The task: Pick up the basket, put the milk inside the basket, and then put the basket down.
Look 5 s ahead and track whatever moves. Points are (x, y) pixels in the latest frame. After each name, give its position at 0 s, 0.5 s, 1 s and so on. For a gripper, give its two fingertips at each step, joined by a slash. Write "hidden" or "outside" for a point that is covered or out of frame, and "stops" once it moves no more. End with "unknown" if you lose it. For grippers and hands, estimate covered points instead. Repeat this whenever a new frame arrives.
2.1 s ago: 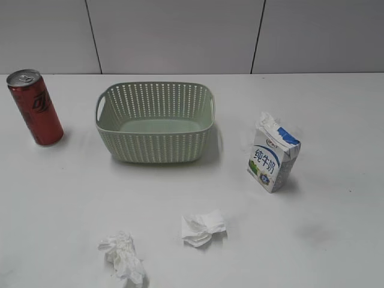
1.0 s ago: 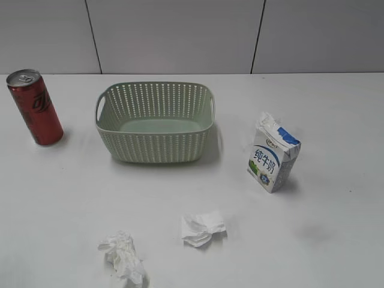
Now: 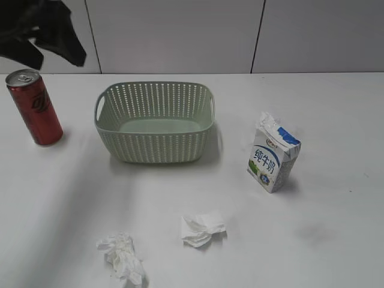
green plastic basket: (155, 122) (155, 122) (155, 122) (153, 123) (151, 118) (149, 106) stops
robot's left gripper: (43, 65)/(79, 63) (81, 109)/(111, 110) (92, 124)/(118, 125) (107, 123)/(108, 123) (104, 112)/(104, 112) (100, 106)/(100, 106) stops
robot's right gripper: outside outside outside outside outside outside outside outside (338, 142)/(371, 131) (310, 156)/(339, 149) (317, 165)/(317, 165)

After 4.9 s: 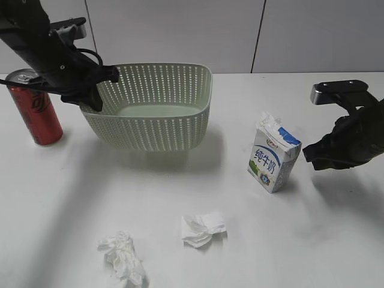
robot's right gripper: (317, 166)/(317, 166) (304, 168)/(327, 164) (300, 174)/(331, 169) (326, 164)/(359, 158) outside outside outside outside outside (349, 83)/outside (274, 124)/(304, 108)

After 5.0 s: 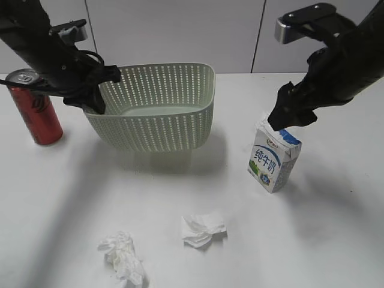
green plastic basket: (152, 107) (152, 107) (152, 107) (150, 107) (148, 108) (145, 110) (147, 108) (149, 107) (153, 115) (155, 125) (155, 125)
white and blue milk carton: (274, 158) (274, 158) (272, 158) (247, 87) (216, 43) (183, 80) (181, 100) (181, 98) (182, 105) (184, 118) (184, 118)
robot's left gripper: (102, 110)/(102, 110) (102, 111)/(102, 111) (102, 111)/(102, 111) (102, 109)/(102, 109) (99, 109)/(99, 109) (95, 107)/(95, 107) (96, 105)/(96, 105) (100, 105)/(101, 105) (105, 112)/(106, 112) (107, 122)/(113, 120) (88, 105)/(119, 98)
robot's right gripper: (274, 124)/(304, 108) (261, 157)/(286, 143) (263, 163)/(276, 156) (261, 125)/(274, 119) (196, 27)/(211, 20) (174, 101)/(185, 94) (162, 97)/(182, 86) (193, 23)/(221, 6) (319, 39)/(356, 29) (363, 118)/outside (359, 114)/outside

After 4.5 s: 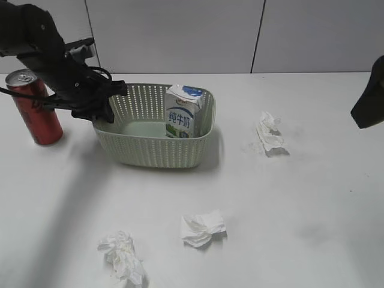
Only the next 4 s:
robot's left gripper: (107, 121)/(114, 120) (87, 102)/(118, 96) (13, 68)/(52, 64) outside outside outside stops
robot's right gripper: (363, 119)/outside (359, 114)/outside (366, 118)/outside outside outside outside outside outside outside

